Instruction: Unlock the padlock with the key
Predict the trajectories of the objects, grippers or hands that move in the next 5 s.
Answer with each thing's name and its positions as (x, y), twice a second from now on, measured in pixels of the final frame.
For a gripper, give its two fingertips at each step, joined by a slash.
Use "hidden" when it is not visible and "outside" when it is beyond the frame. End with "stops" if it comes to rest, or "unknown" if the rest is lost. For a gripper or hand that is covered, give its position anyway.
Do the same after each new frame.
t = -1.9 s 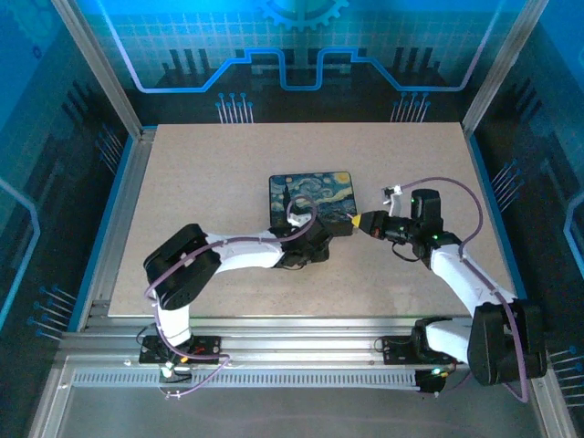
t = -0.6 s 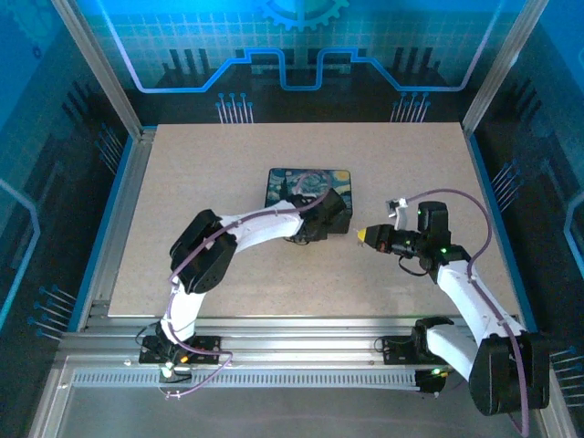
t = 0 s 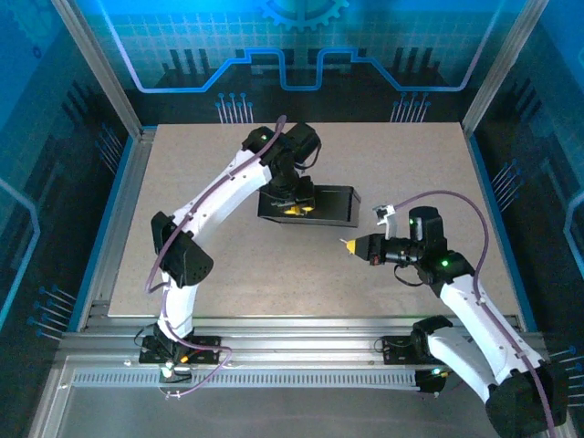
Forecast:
black tin box with painted lid: (308, 204) (296, 219) (294, 220) (296, 219) (296, 219) (296, 219) (298, 219) (299, 219) (302, 220) (305, 221) (312, 217)
small metal padlock: (297, 211) (297, 214) (297, 209) (299, 207) (298, 208) (298, 208) (300, 209) (302, 209) (306, 209) (310, 209) (317, 204)
silver keys on a ring: (348, 245) (346, 243) (340, 243) (340, 237) (340, 236) (339, 234) (338, 233) (338, 232) (337, 232) (337, 232) (342, 219)
robot's left gripper: (295, 207)/(304, 206) (291, 213)/(300, 211) (289, 211)/(304, 207) (286, 196)/(306, 196) (278, 199)/(285, 220) (303, 193)/(295, 213) (303, 196)/(294, 213) (307, 204)/(298, 217) (310, 205)/(305, 213) (315, 205)/(310, 213) (317, 206)/(317, 207)
robot's right gripper: (350, 242)/(350, 242) (349, 238)/(349, 238) (343, 238)/(343, 238) (343, 232)/(343, 232) (345, 233)/(345, 233) (343, 228)/(343, 228) (340, 228)/(340, 228) (339, 226)/(339, 226) (339, 227)/(339, 227) (338, 226)/(338, 226) (344, 214)/(344, 214)

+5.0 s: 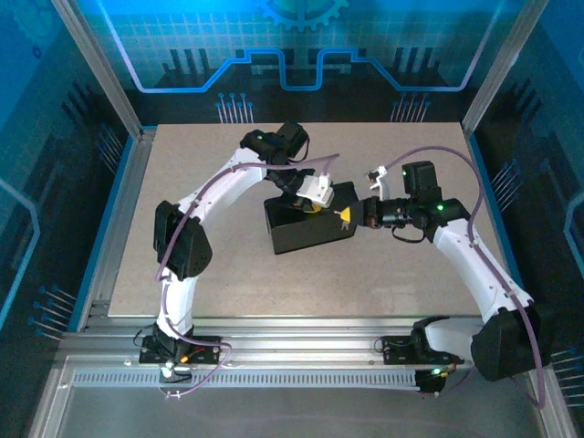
silver keys on a ring: (342, 219) (342, 215) (345, 214) (348, 216) (348, 212) (342, 205) (337, 206) (334, 208) (331, 209) (329, 210) (326, 210)
robot's left gripper: (317, 206)/(316, 207) (322, 192)/(317, 205) (331, 182)/(325, 202) (330, 193)/(327, 204) (328, 193)/(326, 202) (320, 193)/(318, 201) (322, 194)/(320, 202) (322, 194)/(321, 202) (321, 195)/(320, 203) stops
robot's right gripper: (344, 213)/(344, 213) (344, 210)/(344, 210) (347, 209)/(347, 209) (351, 210)/(351, 210) (349, 210)/(349, 210) (344, 197)/(344, 197) (337, 197)/(337, 197) (334, 201)/(334, 201) (332, 202)/(332, 202) (328, 201)/(328, 201) (325, 202)/(325, 202)

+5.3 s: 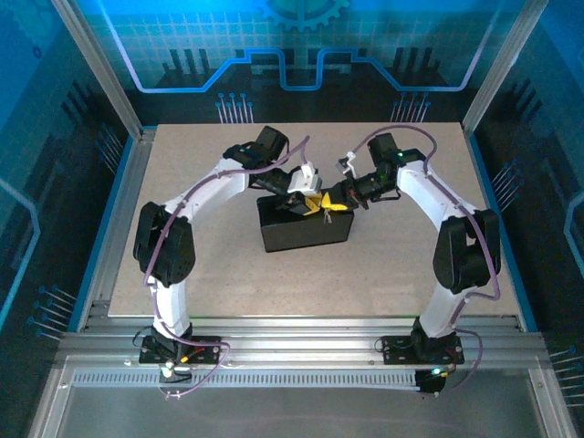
black tin box with painted lid: (306, 219) (306, 220) (304, 221) (301, 223) (300, 224) (298, 224) (297, 224) (294, 223) stops
silver keys on a ring: (326, 212) (327, 212) (326, 214) (323, 217) (322, 217) (320, 218) (318, 218) (317, 215) (316, 213) (315, 213) (312, 211)
robot's left gripper: (320, 199)/(318, 208) (320, 199)/(318, 208) (319, 199)/(317, 208) (315, 205)/(313, 213) (313, 206)/(311, 214) (313, 206)/(310, 214) stops
robot's right gripper: (323, 204)/(323, 204) (320, 201)/(322, 204) (339, 192)/(344, 195) (334, 206)/(338, 200) (323, 206)/(326, 197) (323, 212)/(325, 204) (321, 214)/(322, 205) (319, 207)/(321, 199) (316, 205)/(316, 205) stops

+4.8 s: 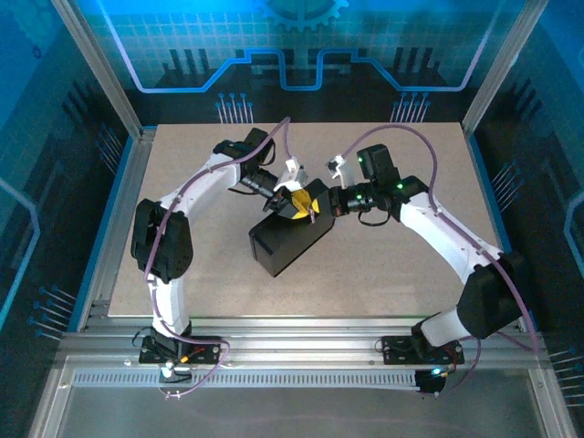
robot's left gripper: (309, 206)/(307, 213) (309, 202)/(307, 210) (310, 201)/(308, 209) (312, 200)/(309, 208) (311, 199)/(309, 207) (312, 192)/(310, 204) (308, 176)/(309, 187) (280, 166)/(287, 169) (258, 197)/(267, 198) (265, 209)/(274, 211) (269, 210)/(277, 211)
robot's right gripper: (313, 204)/(313, 204) (314, 200)/(314, 200) (317, 202)/(317, 202) (320, 195)/(321, 203) (335, 170)/(341, 178) (332, 185)/(341, 186) (321, 204)/(331, 198) (307, 204)/(314, 188) (305, 211)/(309, 197) (305, 203)/(308, 198) (301, 189)/(305, 190)

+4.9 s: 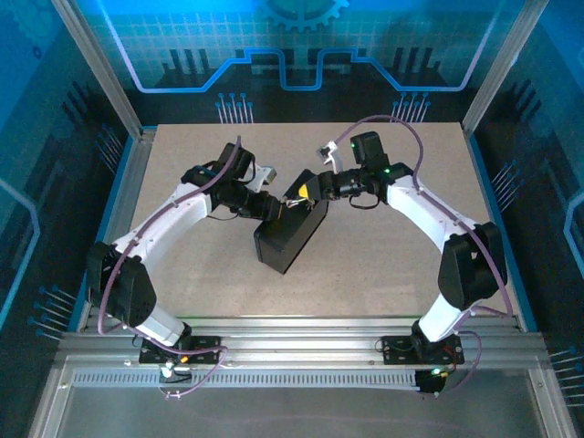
small metal padlock: (301, 200) (304, 201) (307, 203) (310, 204) (310, 205) (310, 206) (310, 207) (318, 211) stops
silver keys on a ring: (312, 203) (315, 207) (318, 210) (321, 214) (322, 215) (323, 216) (326, 218) (331, 216) (334, 215) (332, 217) hidden
robot's left gripper: (269, 210)/(277, 212) (272, 207)/(280, 208) (273, 207)/(281, 207) (275, 206)/(282, 207) (277, 205)/(285, 206) (277, 205)/(285, 206) (277, 205)/(285, 206) (284, 209)/(291, 210) stops
robot's right gripper: (301, 190)/(304, 191) (301, 187)/(305, 190) (307, 190)/(310, 193) (319, 192)/(319, 192) (319, 190)/(329, 192) (310, 202)/(322, 196) (315, 205)/(321, 201) (318, 192)/(319, 192) (324, 194)/(337, 189) (319, 205)/(330, 195) (319, 212)/(328, 201)

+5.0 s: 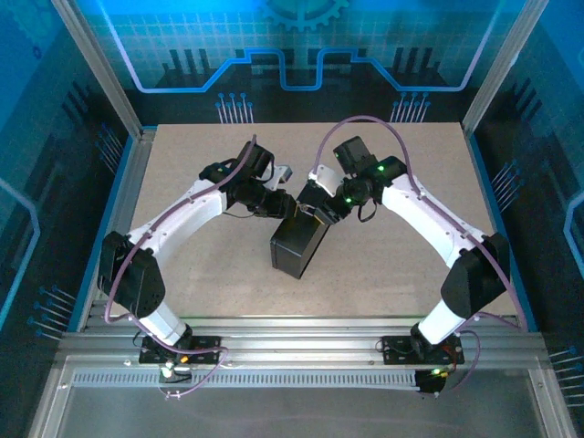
black tin box with painted lid: (303, 224) (300, 223) (301, 217) (304, 213) stops
small metal padlock: (318, 211) (314, 208) (313, 202) (314, 197) (317, 193) (368, 194) (372, 210) stops
silver keys on a ring: hidden hidden (320, 212) (320, 207) (318, 199) (367, 204) (375, 220) stops
robot's left gripper: (285, 209)/(293, 210) (284, 209)/(291, 210) (284, 204)/(292, 205) (287, 204)/(294, 205) (289, 206)/(297, 207) (279, 199)/(289, 200) (262, 188)/(273, 188) (232, 186)/(263, 185) (223, 191)/(255, 190) stops
robot's right gripper: (319, 212)/(328, 201) (319, 206)/(324, 202) (317, 204)/(323, 202) (310, 193)/(316, 194) (312, 180)/(318, 182) (374, 194)/(378, 196) (371, 216)/(382, 220) (307, 189)/(337, 189) (289, 210)/(322, 203) (293, 209)/(326, 201) (291, 206)/(325, 198)

